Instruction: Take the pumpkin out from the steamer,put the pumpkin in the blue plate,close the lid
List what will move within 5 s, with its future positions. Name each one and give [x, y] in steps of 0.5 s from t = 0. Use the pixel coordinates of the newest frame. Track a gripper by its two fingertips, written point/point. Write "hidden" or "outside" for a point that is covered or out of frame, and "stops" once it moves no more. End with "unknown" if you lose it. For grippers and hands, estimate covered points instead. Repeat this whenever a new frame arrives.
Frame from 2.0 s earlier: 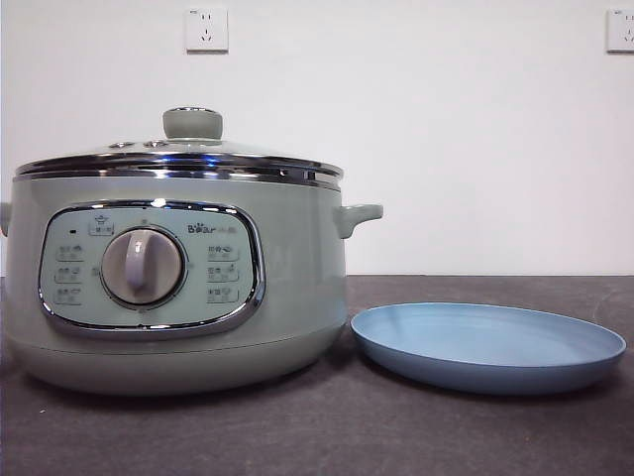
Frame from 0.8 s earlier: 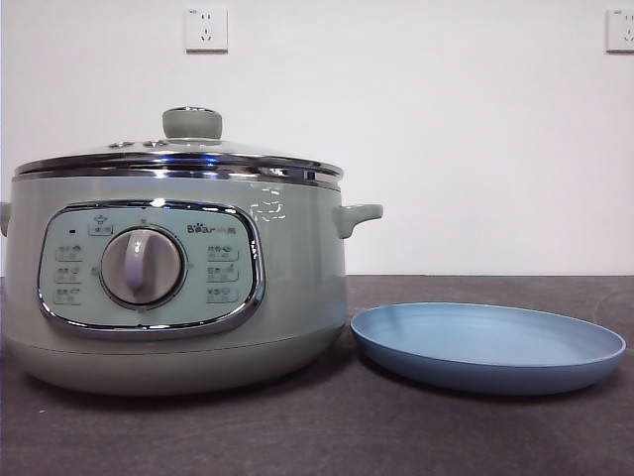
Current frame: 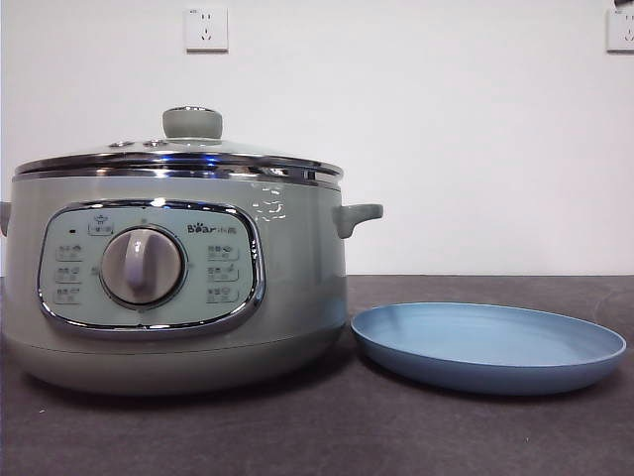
glass steamer lid: [180, 152] [180, 152] [180, 152] [180, 152] [181, 151] [183, 150] [175, 103] [160, 25] hidden hidden hidden
left gripper: outside [23, 18]/[76, 1] [121, 64]/[183, 30] [168, 121]/[238, 91] [171, 141]/[233, 123] [176, 140]/[220, 129] [176, 140]/[221, 129] outside outside outside outside
right gripper: outside outside outside outside outside outside outside outside [312, 0]/[364, 71] [187, 83]/[267, 123] [132, 244]/[218, 258]

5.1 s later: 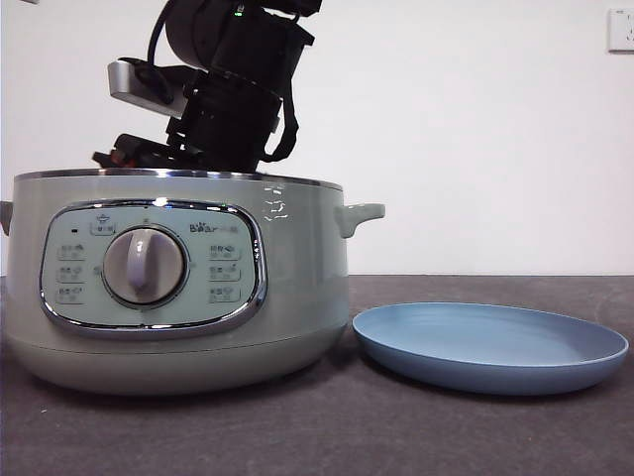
glass steamer lid: hidden hidden [69, 1] [84, 3] [85, 4] [89, 4] [96, 5] [122, 49] [161, 116] [172, 137] [178, 148]
orange toy pumpkin: hidden hidden [503, 66] [529, 195] [483, 281] [495, 317] [502, 322] stops
left gripper: outside outside outside outside outside outside outside outside [168, 102]/[211, 98] [176, 118]/[219, 115] [179, 133]/[222, 128]
right gripper: [127, 280]/[213, 290] [213, 193]/[282, 195] [453, 70]/[549, 71] [475, 204]/[577, 200] [434, 288]/[526, 284] [437, 325]/[538, 316] [437, 225]/[539, 236] outside outside outside outside

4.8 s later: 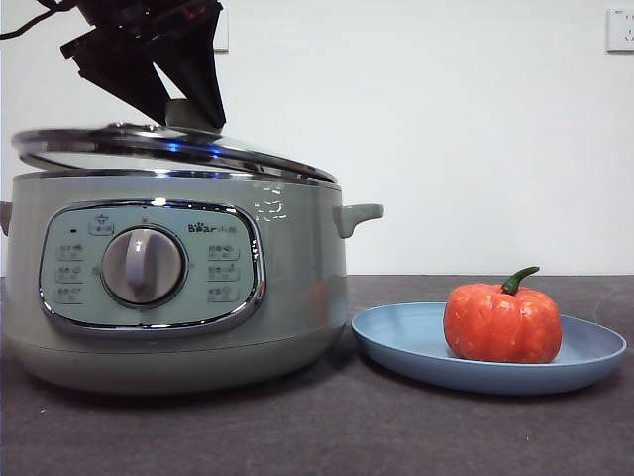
glass steamer lid: [175, 145] [181, 152] stops
left gripper: [178, 130]/[221, 126] [180, 137]/[224, 131] [177, 140]/[221, 134] [175, 135]/[226, 129] [172, 104]/[232, 87] [118, 1]/[178, 0] outside outside outside outside outside

